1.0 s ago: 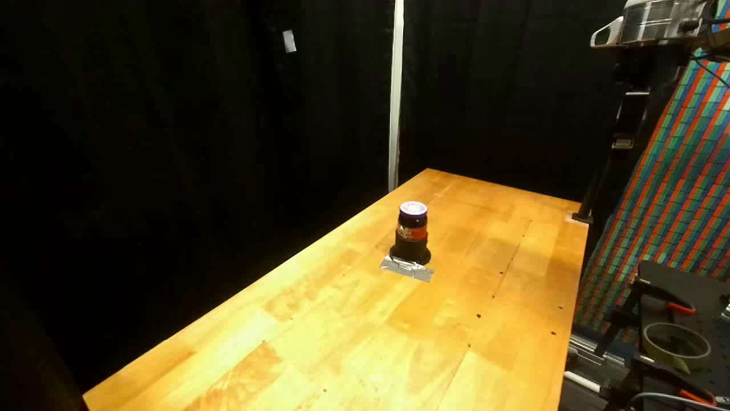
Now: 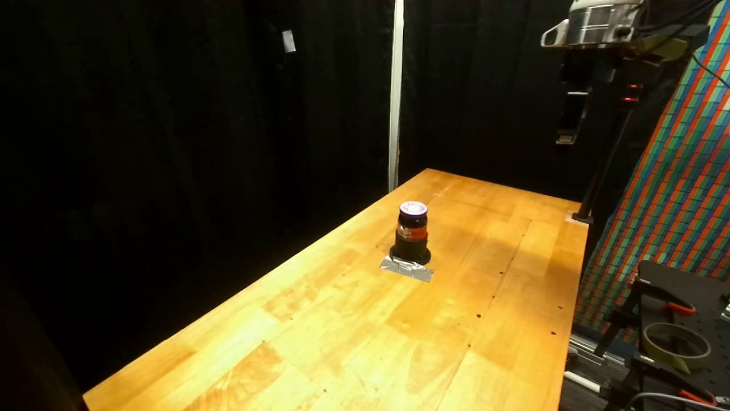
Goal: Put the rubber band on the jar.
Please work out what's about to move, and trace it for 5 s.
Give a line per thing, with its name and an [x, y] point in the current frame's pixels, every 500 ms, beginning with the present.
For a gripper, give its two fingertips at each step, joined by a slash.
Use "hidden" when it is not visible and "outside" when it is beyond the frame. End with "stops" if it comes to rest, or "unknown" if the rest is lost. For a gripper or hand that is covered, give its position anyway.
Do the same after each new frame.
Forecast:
thin beige rubber band: [567, 135] [488, 155] [429, 177] [405, 196] [404, 208] [411, 220] [421, 226] [423, 226] [421, 220] stops
gripper: [567, 144]/[562, 155] [484, 154]/[478, 164] [429, 181]/[420, 193] [408, 199]/[398, 211] [408, 212]/[397, 225] [421, 217]/[410, 233] [438, 220]/[426, 239] [446, 225]/[437, 243] [443, 221]/[440, 226] [438, 207]/[436, 210] [443, 225]/[441, 228]

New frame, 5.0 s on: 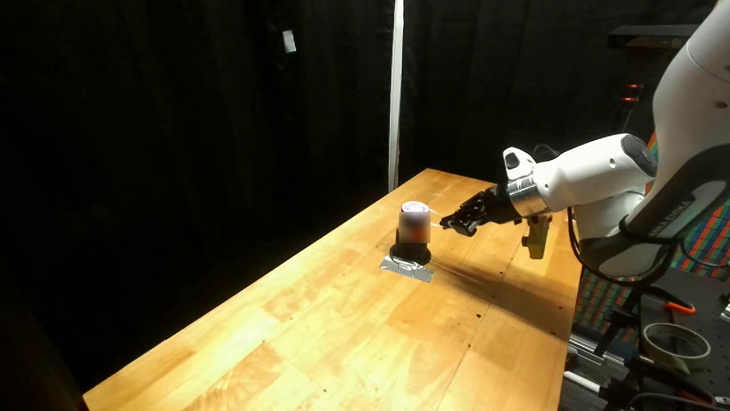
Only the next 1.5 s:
gripper: [443, 225]/[441, 228] [445, 218]/[443, 221] [454, 222]/[448, 233] [489, 204]/[480, 229]

